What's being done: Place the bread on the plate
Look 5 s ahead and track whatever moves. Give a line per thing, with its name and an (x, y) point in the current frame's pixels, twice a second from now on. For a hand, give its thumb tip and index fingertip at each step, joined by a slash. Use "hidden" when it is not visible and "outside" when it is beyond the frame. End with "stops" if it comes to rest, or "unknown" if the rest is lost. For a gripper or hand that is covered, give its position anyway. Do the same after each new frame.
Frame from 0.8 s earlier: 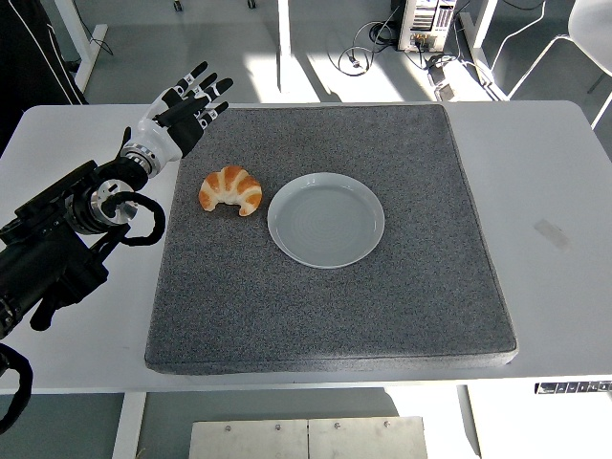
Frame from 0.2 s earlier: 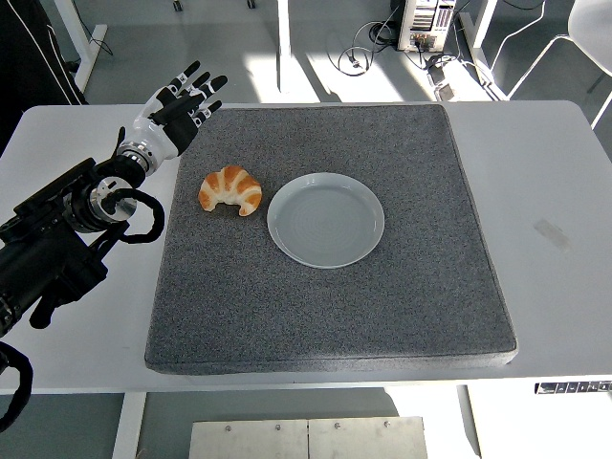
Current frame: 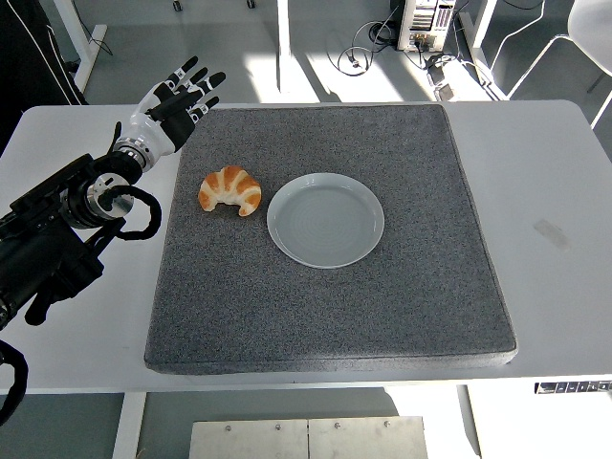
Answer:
croissant: (230, 189) (230, 189) (230, 189) (230, 189) (230, 189) (230, 189) (230, 189) (232, 172) (225, 104) (273, 91) (316, 164)
five-fingered robot hand: (224, 76)/(196, 57) (245, 109)/(220, 72) (240, 130)/(236, 69) (229, 161)/(246, 90) (211, 194)/(238, 131) (214, 202)/(240, 140) (225, 210)/(249, 149) (232, 189)/(252, 146) (227, 118)/(245, 85) (272, 105)/(297, 71) (313, 175)/(344, 150)

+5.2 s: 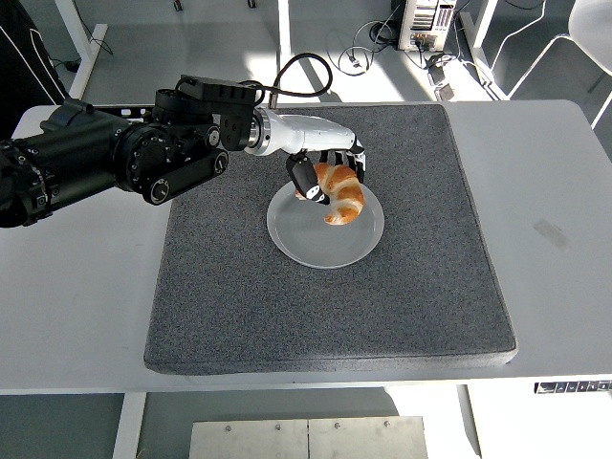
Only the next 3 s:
croissant: (332, 192) (301, 207) (303, 205) (314, 202) stops
five-fingered robot hand: (328, 202)/(361, 181) (297, 217)/(327, 196) (300, 214)/(329, 193) (320, 187)/(366, 127) (345, 104)/(363, 47) (304, 39)/(274, 11) (240, 57)/(204, 29)

